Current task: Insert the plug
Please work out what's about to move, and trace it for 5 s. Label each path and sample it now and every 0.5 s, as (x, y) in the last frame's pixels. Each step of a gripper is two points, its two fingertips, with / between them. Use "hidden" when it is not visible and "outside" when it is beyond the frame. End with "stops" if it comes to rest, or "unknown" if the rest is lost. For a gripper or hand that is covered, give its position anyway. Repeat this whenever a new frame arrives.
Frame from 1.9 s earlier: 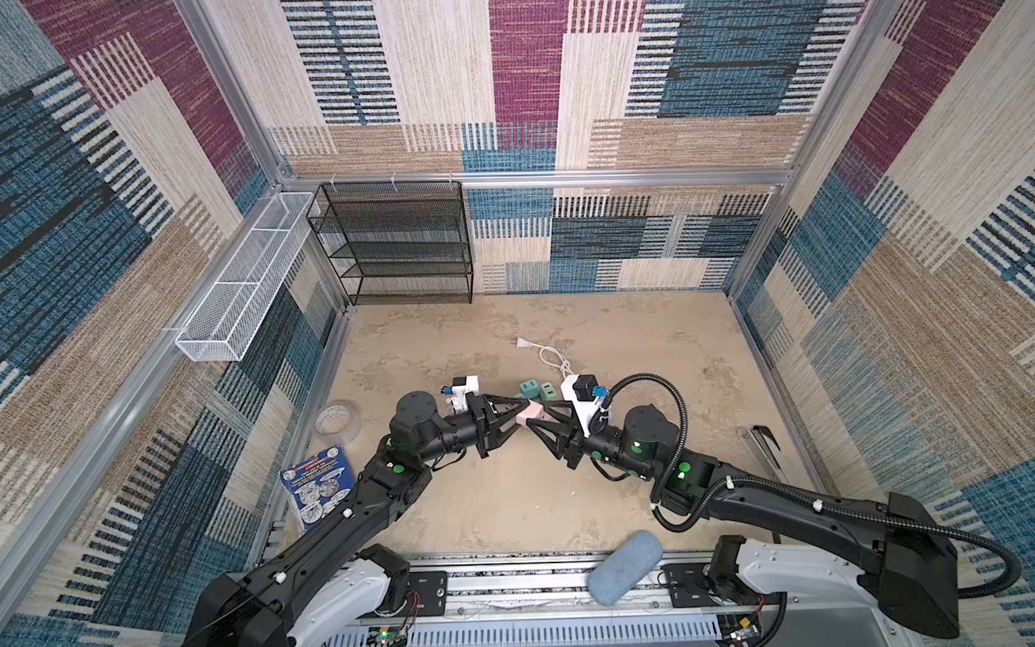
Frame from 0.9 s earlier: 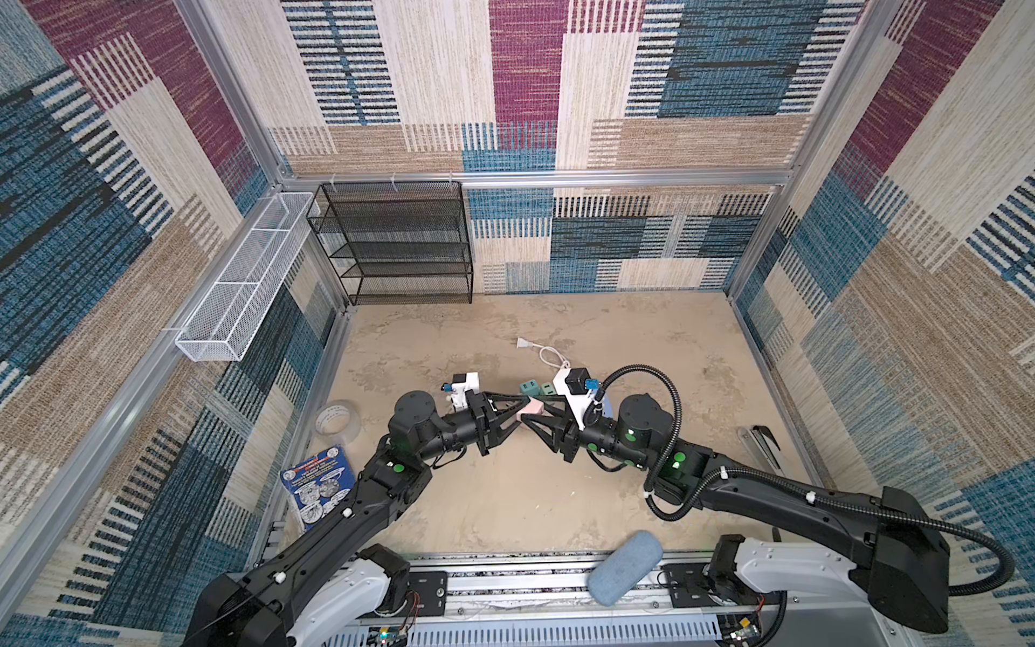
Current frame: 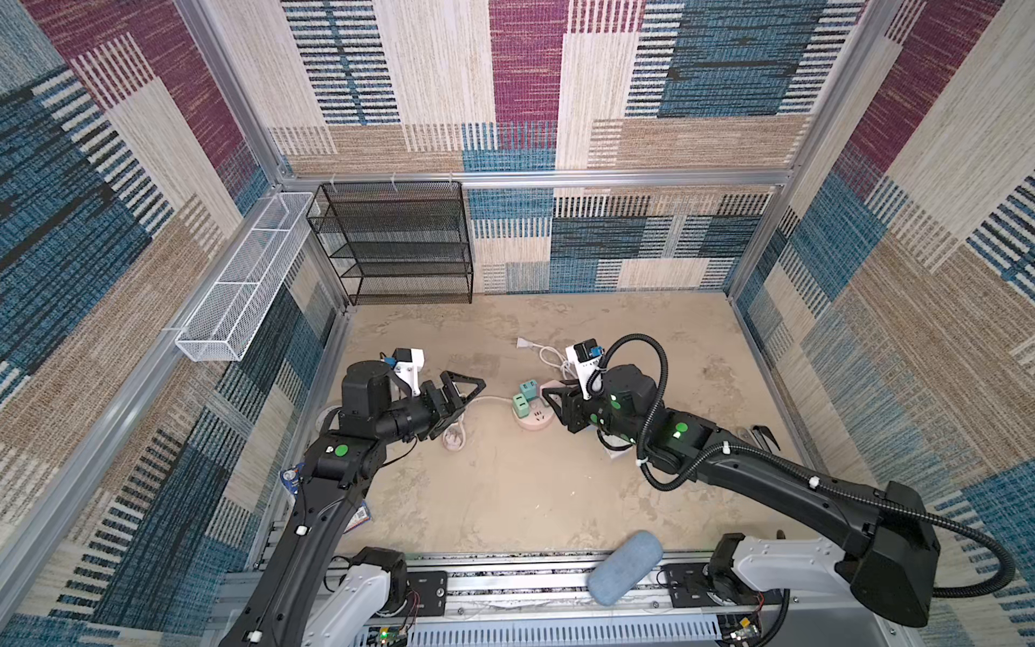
pink plug adapter: (550, 390) hidden hidden (579, 380) (582, 386) (585, 394) stops
robot's left gripper: (463, 407)/(483, 384) (458, 434)/(494, 433) (469, 431)/(504, 432) stops
robot's right gripper: (544, 393)/(558, 386) (575, 374)/(592, 372) (570, 375)/(586, 372) (572, 376)/(588, 373) (574, 384)/(589, 380) (575, 392)/(590, 389) stops

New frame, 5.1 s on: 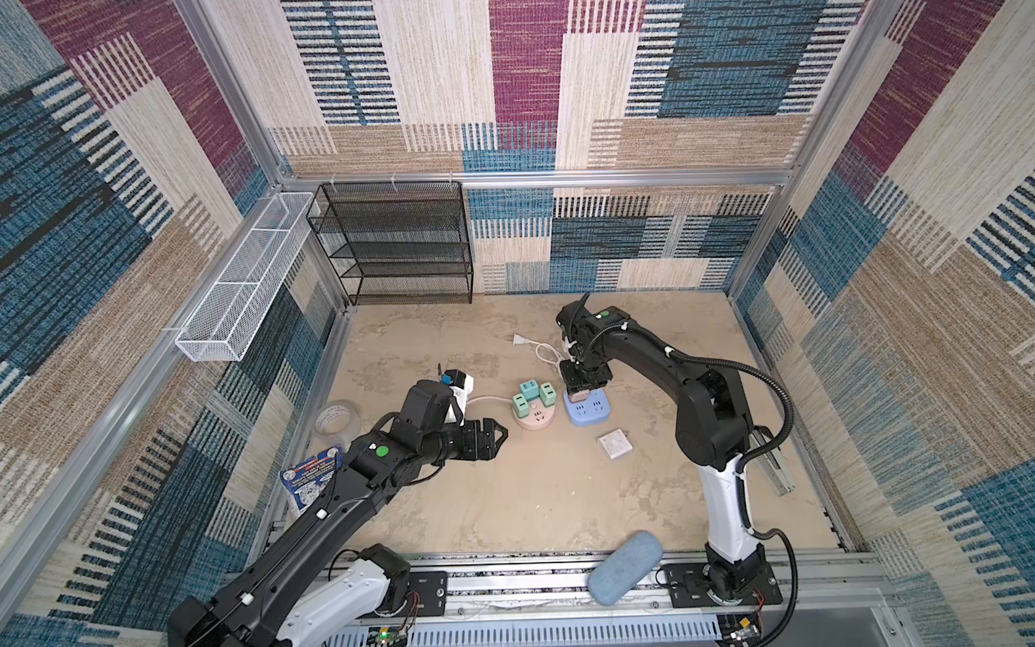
robot's right gripper: (571, 392)/(586, 389) (570, 398)/(585, 394) (569, 395)/(585, 392) (565, 393)/(594, 386) (585, 382)/(627, 377) (598, 437)/(638, 432) (595, 432)/(635, 429) (611, 443)/(651, 441) (624, 457)/(665, 457) (616, 462)/(651, 461) (618, 461)/(640, 460)

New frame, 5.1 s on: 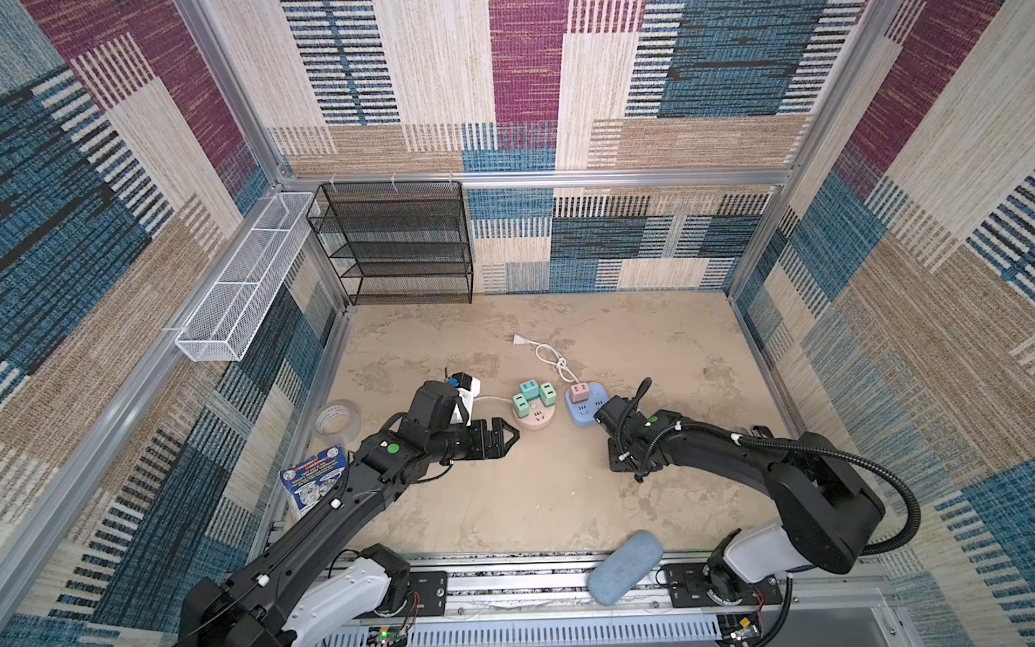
white charger plug: hidden (584, 448) (555, 438) (543, 437) (533, 435) (527, 434) (524, 423) (522, 414) (522, 422) (522, 431) (520, 435)
robot's left gripper: (484, 438)/(518, 435) (484, 438)/(518, 435) (494, 442)/(525, 439) (514, 442)/(537, 435) (526, 442)/(540, 435) (530, 442)/(536, 439) (514, 420)/(521, 412) (520, 419)/(524, 406) (520, 430)/(524, 417) (524, 436)/(528, 422) (523, 448)/(529, 423)
robot's right gripper: (619, 460)/(638, 459) (576, 455)/(595, 445) (548, 454)/(564, 437) (537, 453)/(552, 436) (527, 454)/(542, 436) (522, 454)/(537, 436) (532, 435)/(562, 401) (526, 454)/(556, 408) (524, 443)/(546, 406) (522, 440)/(534, 416) (526, 444)/(532, 429)

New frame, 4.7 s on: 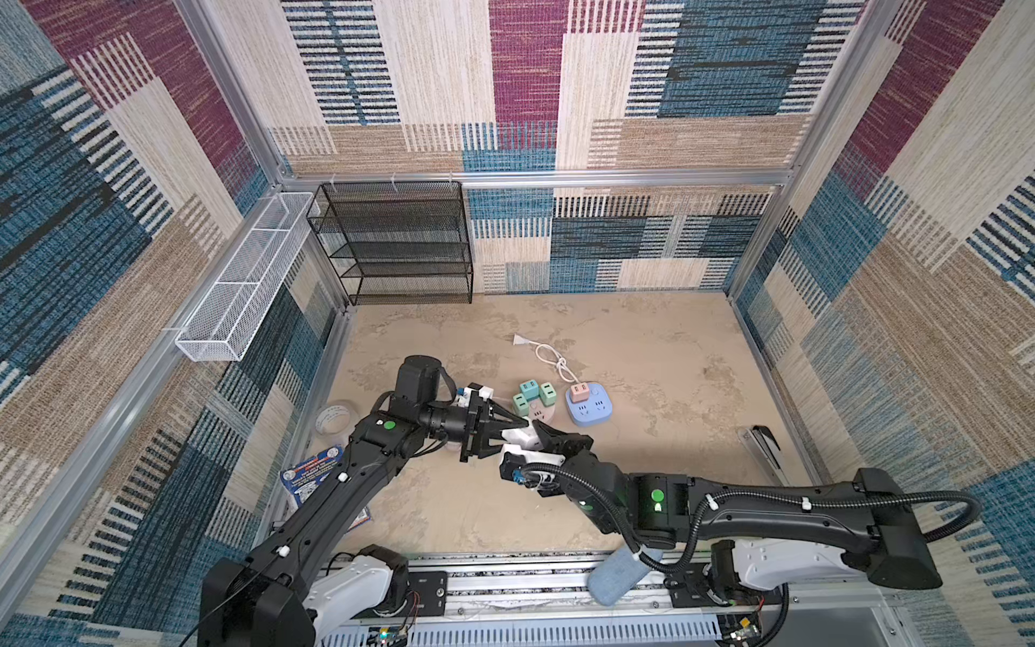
white charger plug: (522, 435) (524, 431) (542, 416) (541, 418) (541, 420) (540, 421) (539, 416) (539, 413) (545, 398) hidden hidden
robot's left gripper: (523, 442)/(527, 426) (515, 435)/(526, 405) (471, 402)/(493, 395) (507, 409)/(521, 411) (524, 414)/(531, 418) (529, 417)/(532, 418) (528, 414)/(531, 415) (527, 410)/(529, 412) (490, 395)/(515, 396) (446, 418)/(479, 415) (450, 422)/(482, 420)
robot's right gripper: (529, 438)/(534, 425) (521, 441)/(529, 425) (547, 428)/(555, 418) (540, 440)/(542, 434) (536, 437)/(536, 433) (537, 438)/(536, 435) (539, 430)/(538, 423) (538, 415)/(538, 413) (538, 391)/(543, 389) (576, 389)/(588, 386) (611, 394)/(624, 391)

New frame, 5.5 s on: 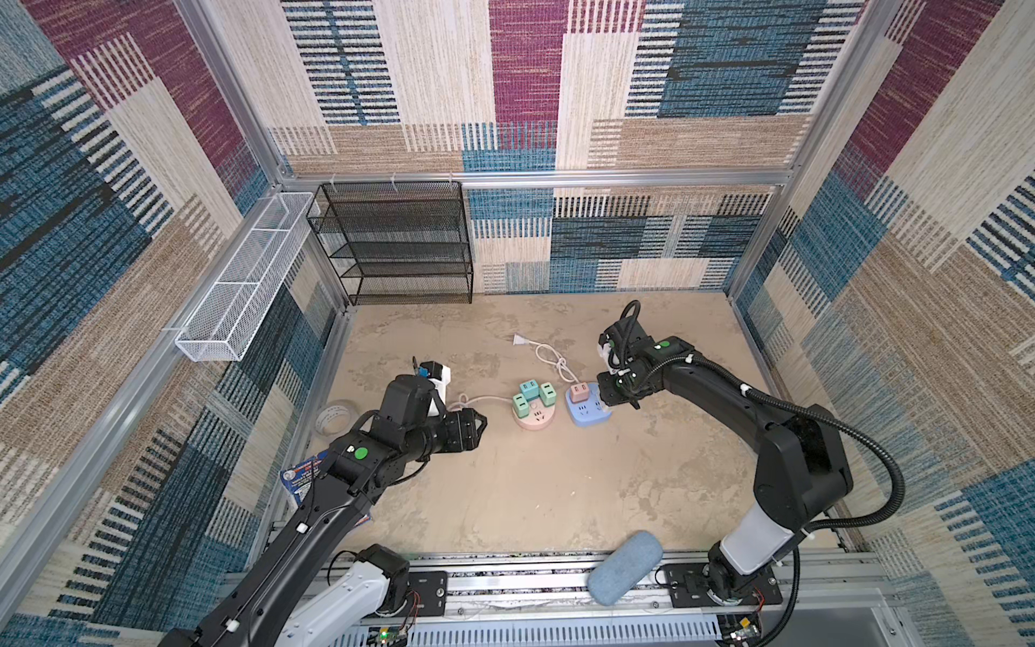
pink plug adapter: (579, 391) (579, 391) (579, 391) (576, 391) (572, 387) (570, 387) (569, 387) (570, 392) (572, 410) (571, 412) (564, 412)
white charger plug: hidden hidden hidden hidden (597, 398) (597, 399) (598, 400) (597, 409) (600, 426) (598, 427) (589, 425)
blue square power strip: (587, 403) (587, 403) (587, 403) (585, 402) (581, 399) (581, 398) (581, 398) (581, 405) (584, 423) (582, 426) (572, 429)
robot's right gripper: (603, 397)/(615, 394) (600, 400)/(613, 397) (599, 402)/(610, 399) (595, 399)/(607, 396) (592, 395)/(604, 392) (590, 397)/(602, 393) (590, 403)/(602, 400) (590, 404)/(602, 402) (592, 422)/(605, 420) (584, 417)/(607, 414) (595, 415)/(600, 414)

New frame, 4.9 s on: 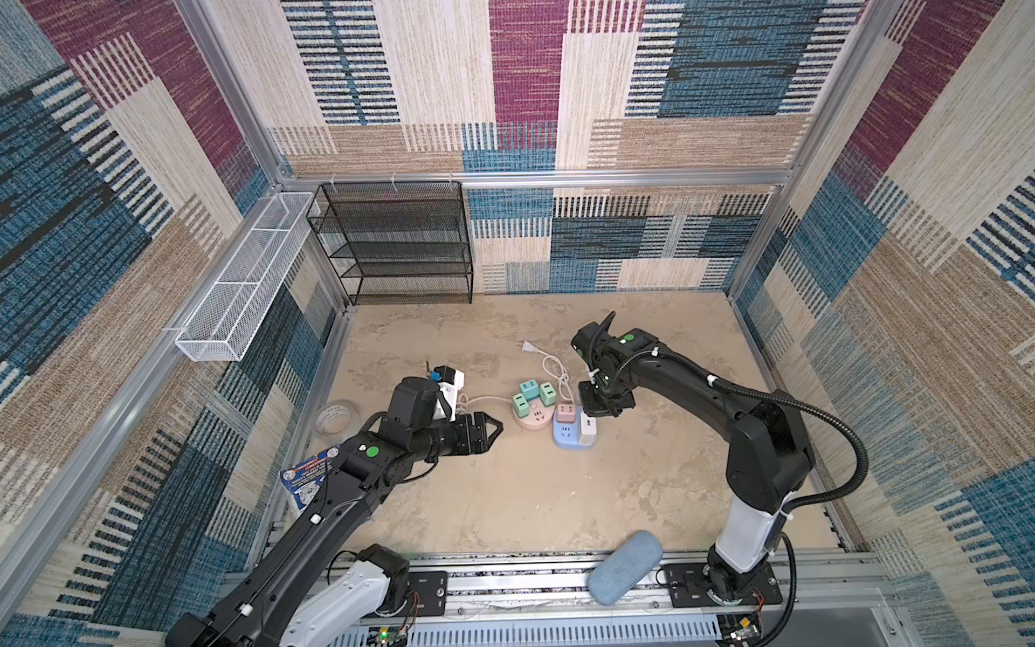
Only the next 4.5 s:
robot's left gripper: (472, 430)/(502, 427) (473, 430)/(502, 427) (474, 429)/(503, 426) (473, 429)/(502, 426) (471, 427)/(501, 424) (471, 427)/(500, 424) (450, 414)/(491, 406) (402, 394)/(447, 387) (358, 410)/(400, 396) (377, 391)/(419, 383)
robot's right gripper: (595, 414)/(600, 413) (593, 408)/(598, 407) (587, 430)/(592, 429) (579, 427)/(585, 426) (569, 409)/(576, 408) (567, 406)/(572, 405) (560, 385)/(597, 377) (598, 387)/(638, 379) (612, 384)/(655, 376) (674, 388)/(718, 395)

